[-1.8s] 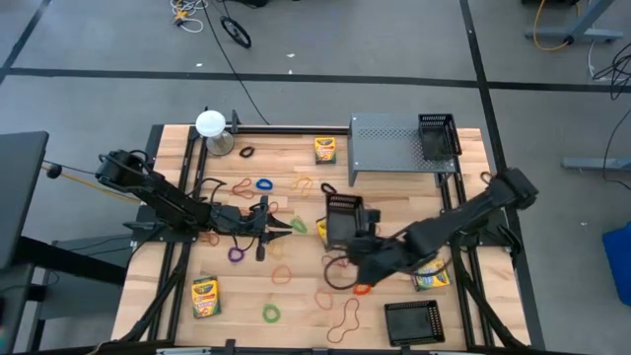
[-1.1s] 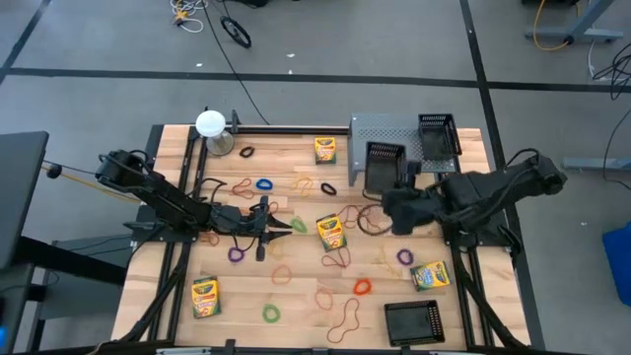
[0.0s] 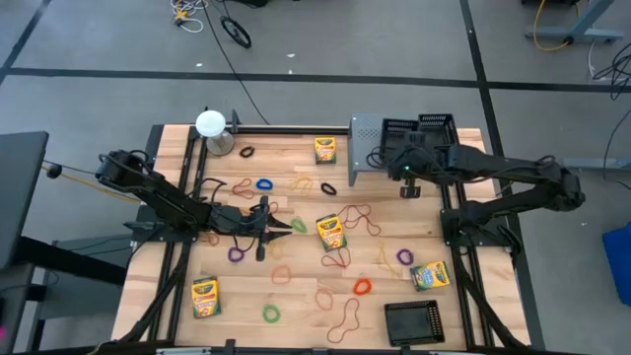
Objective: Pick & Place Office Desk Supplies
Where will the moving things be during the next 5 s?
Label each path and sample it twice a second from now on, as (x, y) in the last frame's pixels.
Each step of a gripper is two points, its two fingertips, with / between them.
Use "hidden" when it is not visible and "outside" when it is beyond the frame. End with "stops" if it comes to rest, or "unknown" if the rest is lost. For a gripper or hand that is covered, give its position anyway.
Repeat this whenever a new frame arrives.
robot's right gripper: (397, 162)/(397, 160) (400, 159)/(400, 154) (401, 156)/(403, 151) (403, 136)/(404, 136) (413, 142)/(413, 142) (414, 138)/(414, 138) (392, 165)/(393, 165) (377, 226)/(377, 226) (390, 278)/(390, 275) (403, 304)/(403, 292) (402, 307)/(402, 302)

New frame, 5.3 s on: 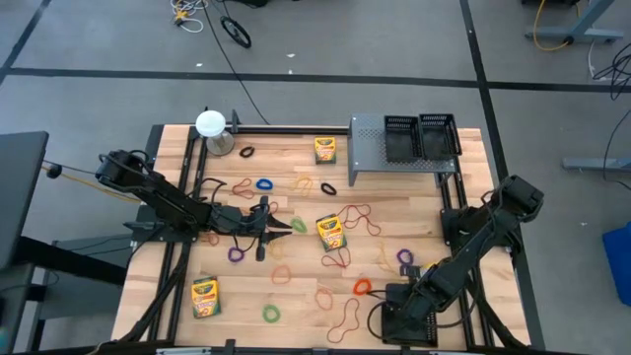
black plastic basket: (409, 324) (396, 307) (383, 257) (374, 245) (371, 245) (372, 245) (373, 246) (373, 246) (376, 239) (352, 208) (352, 170)
robot's right gripper: (399, 306)/(399, 304) (393, 286)/(393, 285) (392, 244)/(392, 244) (386, 241)/(389, 240) (384, 246)/(388, 239) (383, 256)/(384, 250) (378, 270)/(379, 256) (374, 273)/(374, 265) (381, 264)/(381, 262) (355, 236)/(355, 234) (355, 180)/(355, 179)

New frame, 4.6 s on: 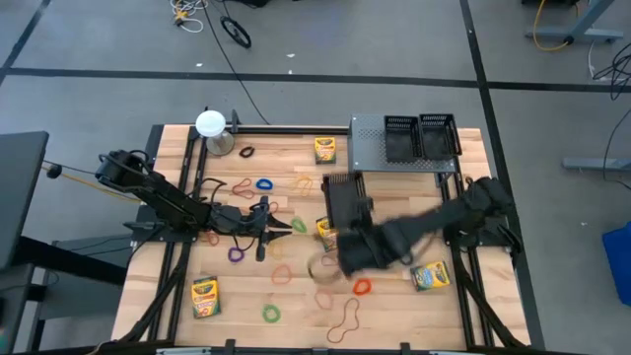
black plastic basket: (346, 200) (353, 163) (360, 148) (363, 145) (367, 141) stops
robot's right gripper: (352, 222)/(352, 221) (357, 174)/(357, 173) (365, 166)/(365, 165) (367, 165)/(367, 164) (369, 160)/(369, 159) (369, 160)/(369, 157) (370, 159)/(370, 155) (371, 159)/(372, 152) (375, 161)/(376, 151) (380, 155)/(384, 144) (386, 131)/(386, 131)

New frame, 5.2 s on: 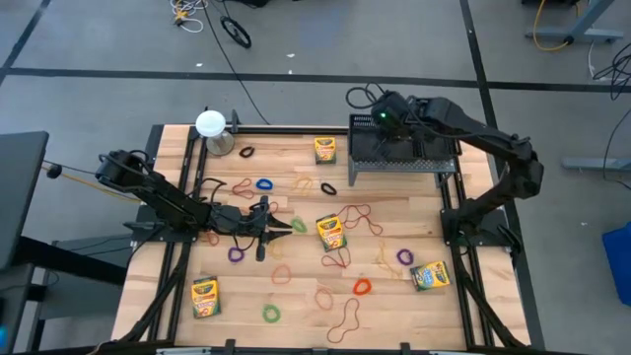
robot's right gripper: (384, 129)/(385, 128) (377, 136)/(377, 135) (382, 139)/(382, 139) (385, 139)/(385, 138) (366, 187)/(366, 187) (364, 246)/(365, 245) (362, 285)/(361, 279) (359, 291)/(357, 280) (360, 289)/(358, 282) (361, 284)/(359, 275) (357, 283)/(356, 277)

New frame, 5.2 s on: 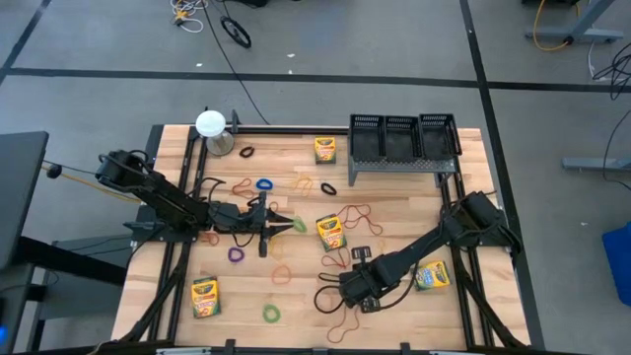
red-orange hair tie: hidden hidden (380, 215) hidden hidden hidden hidden (441, 137) stops
robot's left gripper: (293, 221)/(293, 226) (293, 221)/(293, 226) (293, 221)/(293, 226) (293, 221)/(293, 226) (293, 221)/(293, 226) (293, 221)/(293, 226) (294, 216)/(294, 220) (295, 220)/(295, 221) (280, 238)/(280, 241) (272, 231)/(275, 241) (275, 234)/(276, 243)
robot's right gripper: (359, 283)/(358, 276) (358, 276)/(358, 275) (385, 206)/(385, 204) (427, 134)/(429, 133) (446, 131)/(448, 130) (445, 134)/(455, 129) (427, 143)/(428, 142) (376, 199)/(376, 199) (369, 229)/(369, 228) (363, 236)/(363, 236) (362, 238)/(362, 237)

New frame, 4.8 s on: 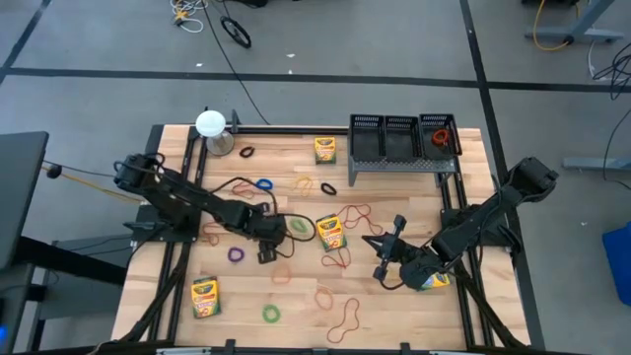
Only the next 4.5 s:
yellow rubber band: (275, 248) (275, 248) (289, 236) (303, 227) (317, 230) (318, 230) (318, 230) (320, 227) hidden hidden
robot's left gripper: (276, 232)/(277, 242) (272, 242)/(272, 243) (292, 234)/(292, 234) (302, 223)/(302, 223) (316, 227)/(316, 227) (316, 229)/(316, 229) (316, 227)/(316, 234) (292, 209)/(293, 221) (289, 200)/(291, 211) (290, 202)/(293, 212)
robot's right gripper: (362, 237)/(362, 237) (362, 238)/(362, 237) (362, 238)/(362, 237) (349, 237)/(349, 236) (327, 244)/(330, 235) (308, 231)/(313, 222) (313, 231)/(313, 230) (316, 228)/(316, 227) (342, 169)/(342, 169) (367, 127)/(367, 127)

